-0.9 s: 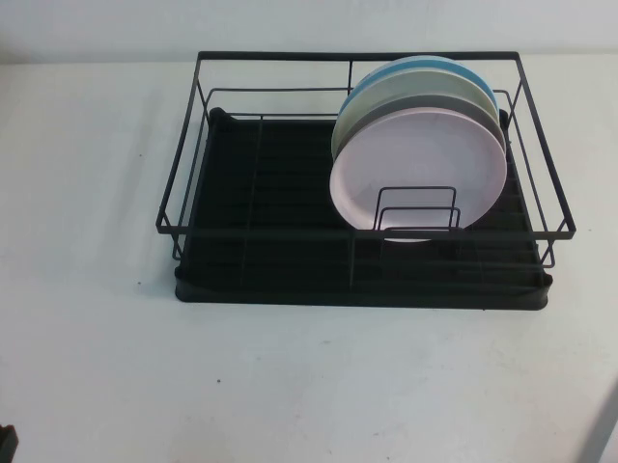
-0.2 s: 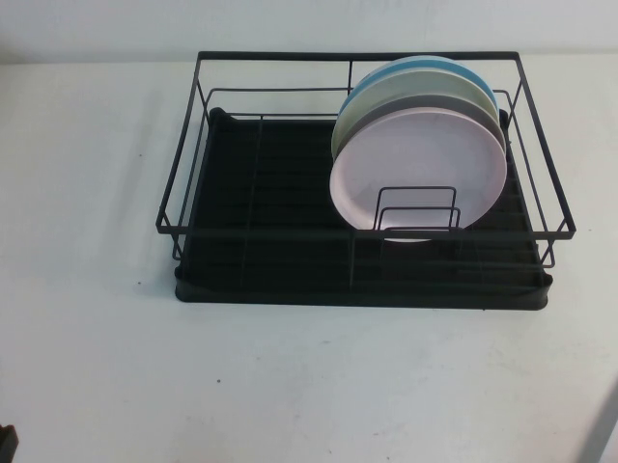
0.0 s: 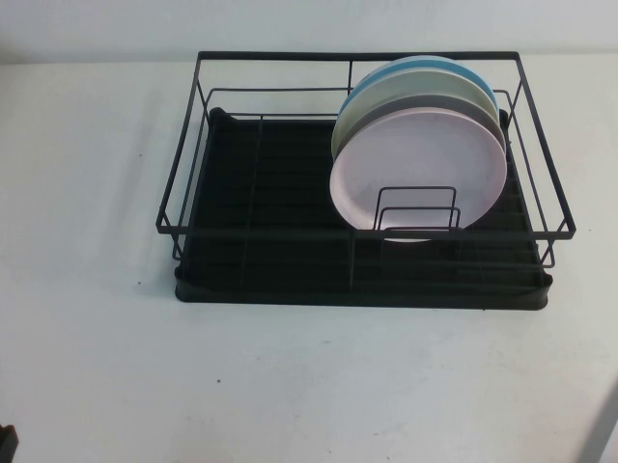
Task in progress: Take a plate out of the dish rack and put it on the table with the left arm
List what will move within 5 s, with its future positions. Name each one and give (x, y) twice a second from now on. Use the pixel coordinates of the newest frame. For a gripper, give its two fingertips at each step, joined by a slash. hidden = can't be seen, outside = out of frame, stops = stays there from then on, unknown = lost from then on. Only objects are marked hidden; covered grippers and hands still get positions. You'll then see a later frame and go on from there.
pink plate: (418, 175) (418, 175) (418, 175) (418, 175) (418, 175) (418, 175) (420, 175) (421, 175) (422, 176) (427, 171) (483, 49)
robot's left gripper: (7, 439)/(7, 439) (9, 432)/(9, 432) outside outside (66, 313)/(66, 313) (136, 188)/(146, 198) (333, 132)/(357, 180) (395, 100)/(422, 140) (398, 119)/(426, 156) (400, 128)/(406, 136) outside

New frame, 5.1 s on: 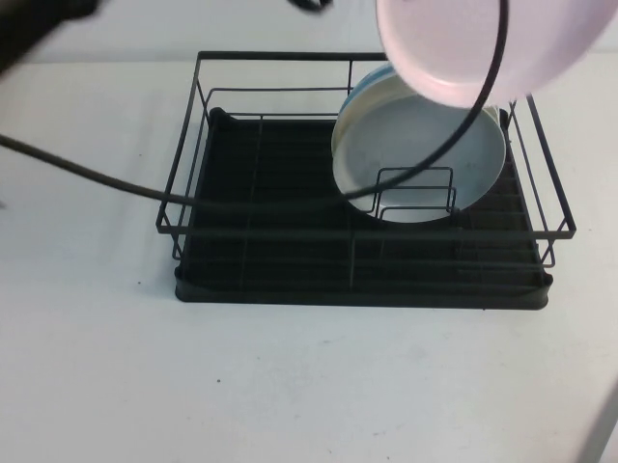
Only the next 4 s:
pink plate: (500, 10) (403, 385) (371, 374) (366, 379) stops
robot's left gripper: outside (351, 326)/(356, 329) (305, 342)/(317, 343) (242, 275)/(276, 286) (166, 304)/(167, 304) (136, 380)/(136, 380) (54, 400)/(54, 400) (9, 424)/(10, 424) (5, 438)/(5, 438)

